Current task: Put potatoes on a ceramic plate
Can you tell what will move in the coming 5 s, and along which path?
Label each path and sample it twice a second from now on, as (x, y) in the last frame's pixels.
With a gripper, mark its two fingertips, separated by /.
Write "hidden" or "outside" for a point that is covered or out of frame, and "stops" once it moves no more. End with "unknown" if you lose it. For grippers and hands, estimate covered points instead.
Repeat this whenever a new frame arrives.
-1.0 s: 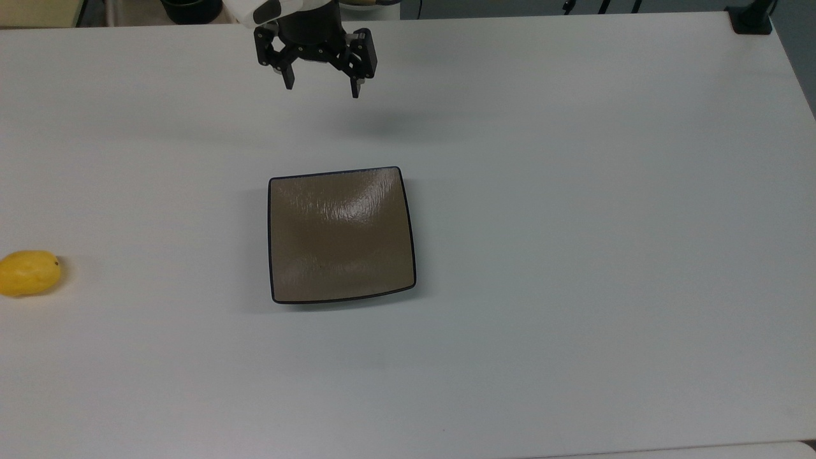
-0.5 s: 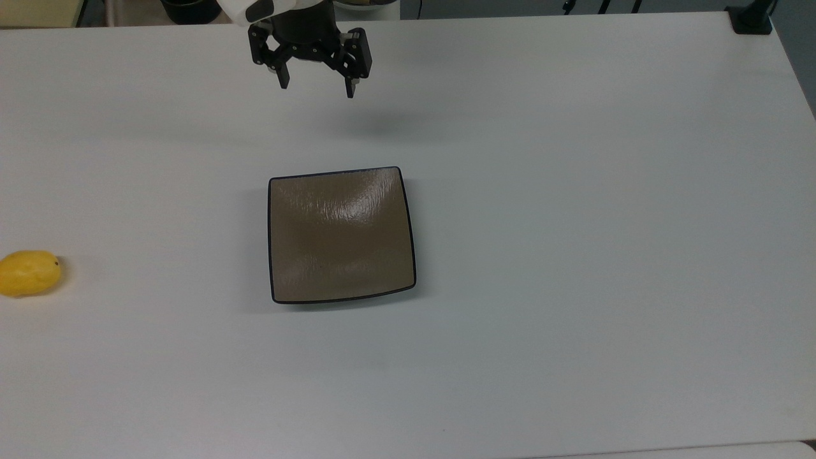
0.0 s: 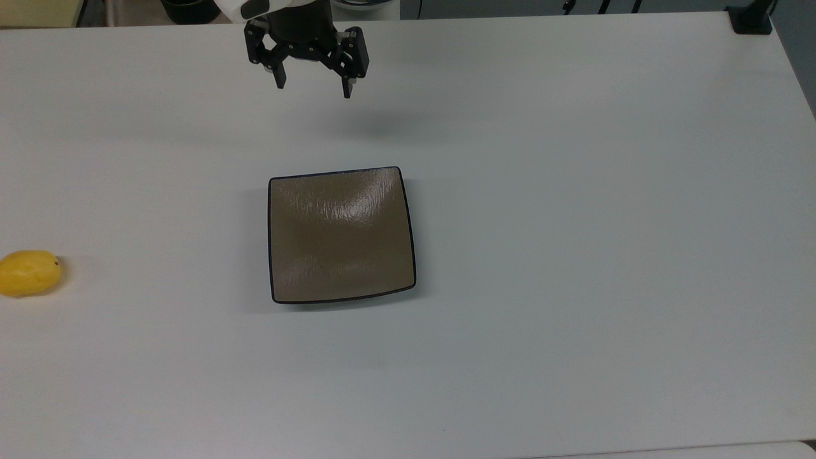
yellow potato: (28, 273) (28, 273) (28, 273) (28, 273) (28, 273) (28, 273) (28, 273) (28, 273) (25, 271) (17, 267) (36, 257)
gripper: (285, 86)/(345, 93) (238, 113)/(297, 128) (186, 145)/(239, 169) (130, 191)/(173, 224) (76, 217)/(100, 260) (45, 229)/(55, 274) (39, 242)/(47, 286) (34, 244)/(42, 288) (29, 256)/(35, 291) (23, 258)/(28, 290) (21, 240)/(30, 272)

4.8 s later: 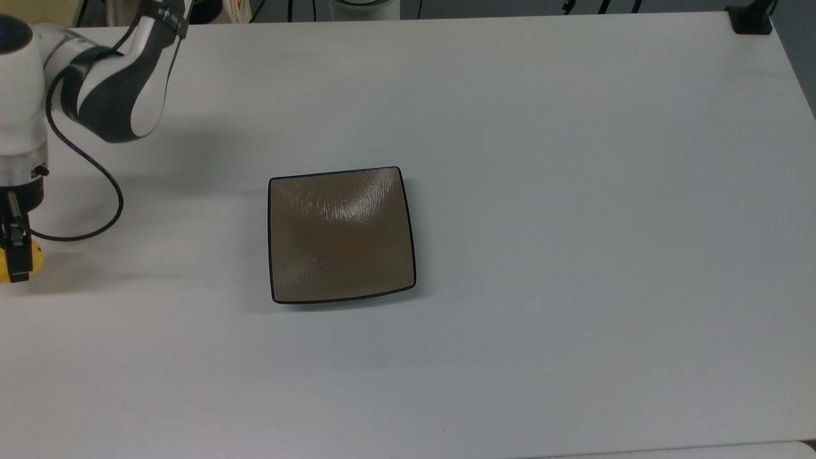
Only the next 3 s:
yellow potato: (9, 261) (79, 250) (211, 231) (311, 230) (344, 239) stops
gripper: (13, 247)/(19, 280) (84, 233)/(99, 264) (217, 217)/(247, 243) (297, 202)/(343, 230) (290, 193)/(340, 221) (304, 124)/(364, 139) (319, 79)/(381, 88)

